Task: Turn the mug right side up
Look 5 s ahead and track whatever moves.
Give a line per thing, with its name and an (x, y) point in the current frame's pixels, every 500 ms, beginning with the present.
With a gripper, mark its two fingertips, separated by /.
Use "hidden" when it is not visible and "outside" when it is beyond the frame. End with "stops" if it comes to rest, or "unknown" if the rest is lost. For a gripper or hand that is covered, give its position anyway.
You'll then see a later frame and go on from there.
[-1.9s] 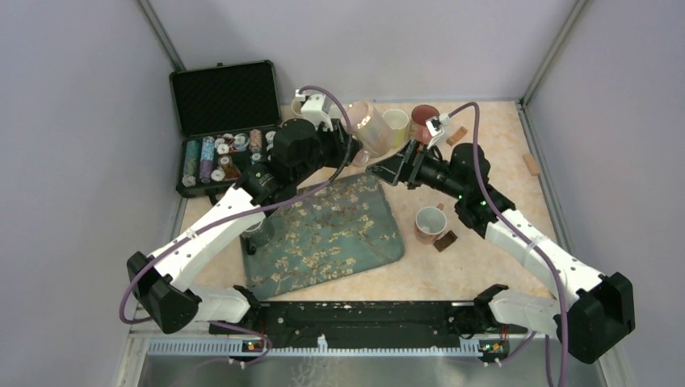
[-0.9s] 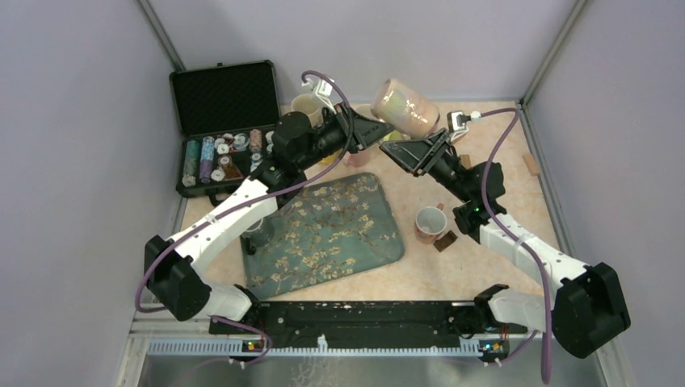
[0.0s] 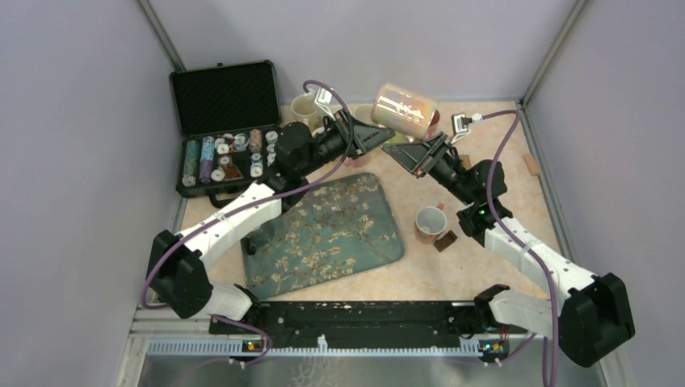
iridescent pink mug: (405, 111) (405, 121) (412, 136) (408, 135) (408, 144) (407, 151) (403, 153) (399, 153) stops
robot's left gripper: (391, 133)/(394, 132) (388, 144)/(396, 142) (377, 154)/(396, 152) (354, 153)/(378, 157) (326, 157)/(352, 162) (320, 160)/(348, 165) (317, 163)/(345, 167) (317, 167)/(345, 170) (314, 173)/(342, 174) (274, 193)/(304, 184) (235, 208)/(261, 190)
robot's right gripper: (385, 144)/(386, 144) (387, 152)/(389, 153) (399, 166)/(402, 167) (401, 166)/(406, 167) (398, 178)/(402, 178) (401, 182)/(405, 182) (399, 182)/(403, 182) (397, 179)/(404, 179) (388, 171)/(409, 170) (389, 159)/(419, 160) (388, 162)/(418, 162)

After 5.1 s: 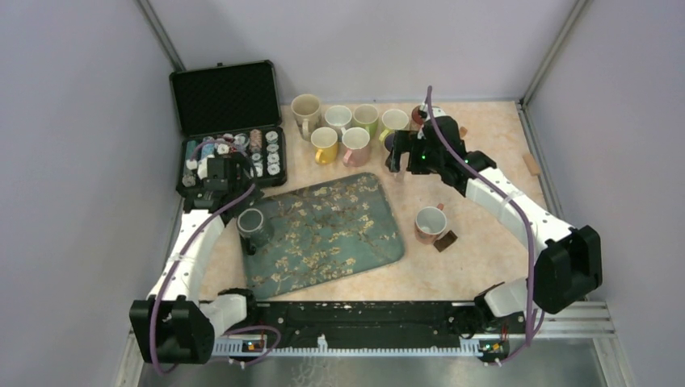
dark grey mug: (255, 227) (267, 223) (290, 219) (299, 217) (302, 215) (302, 214) (301, 212) (306, 202) (315, 186) (336, 159) (354, 137)
robot's left gripper: (231, 215)/(256, 195) (248, 223)/(269, 203) (280, 223)/(304, 209) (286, 227)/(314, 221) (294, 227)/(308, 224) (295, 229)/(306, 227) (297, 228)/(306, 226) (299, 225)/(303, 225) (311, 205)/(315, 204) (336, 174)/(339, 174) (353, 159)/(356, 159)
robot's right gripper: (388, 162)/(417, 162) (387, 160)/(416, 160) (388, 161)/(418, 162) (389, 161)/(418, 161) (390, 163)/(419, 164) (390, 163)/(419, 164) (390, 165)/(419, 165) (390, 164)/(420, 165) (387, 161)/(415, 163) (376, 160)/(398, 161) (370, 160)/(380, 156)

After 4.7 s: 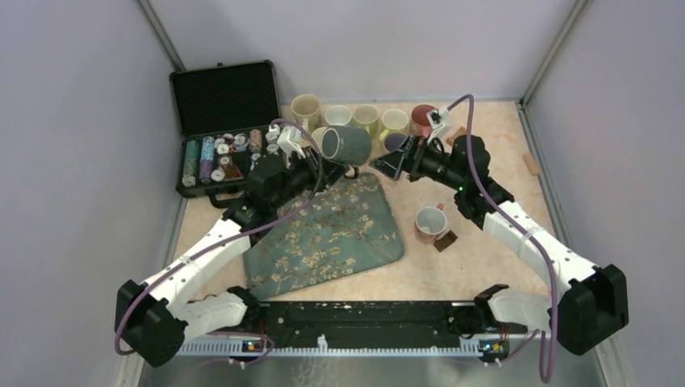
dark grey mug: (347, 145) (361, 131) (369, 126) (370, 127) (371, 127) (390, 133) (419, 140) (439, 151) (439, 163) stops
robot's left gripper: (345, 167)/(348, 166) (358, 154)/(360, 155) (366, 151)/(367, 151) (370, 150)/(371, 150) (369, 151)/(373, 152) (364, 150)/(378, 153) (354, 155)/(374, 159) (352, 162)/(372, 167) (351, 166)/(372, 172) stops
robot's right gripper: (371, 161)/(388, 159) (370, 162)/(376, 157) (368, 159)/(369, 157) (368, 159)/(369, 159) (370, 159)/(371, 159) (385, 164)/(386, 164) (417, 167)/(420, 168) (439, 175)/(442, 175) (440, 187)/(443, 188) (434, 180)/(437, 181) (434, 179)/(438, 180)

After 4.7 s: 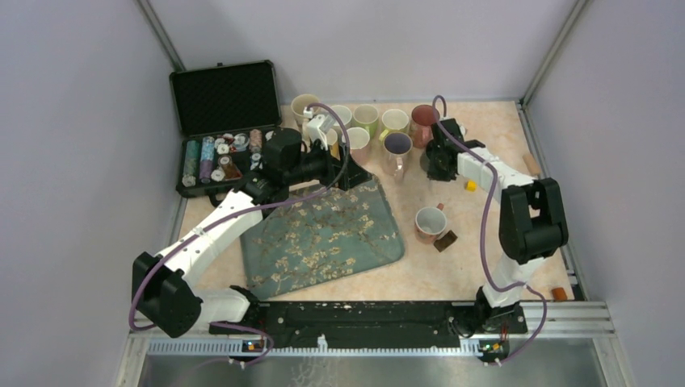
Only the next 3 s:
robot's left gripper: (350, 169)/(371, 175) (350, 169)/(371, 176) (350, 170)/(371, 176) (350, 170)/(370, 176) (345, 168)/(367, 173) (337, 164)/(362, 167) (331, 164)/(357, 166)
robot's right gripper: (433, 177)/(436, 178) (433, 178)/(437, 178) (429, 170)/(439, 172) (424, 159)/(450, 165) (421, 146)/(451, 153) (399, 144)/(427, 145) (398, 138)/(426, 138)

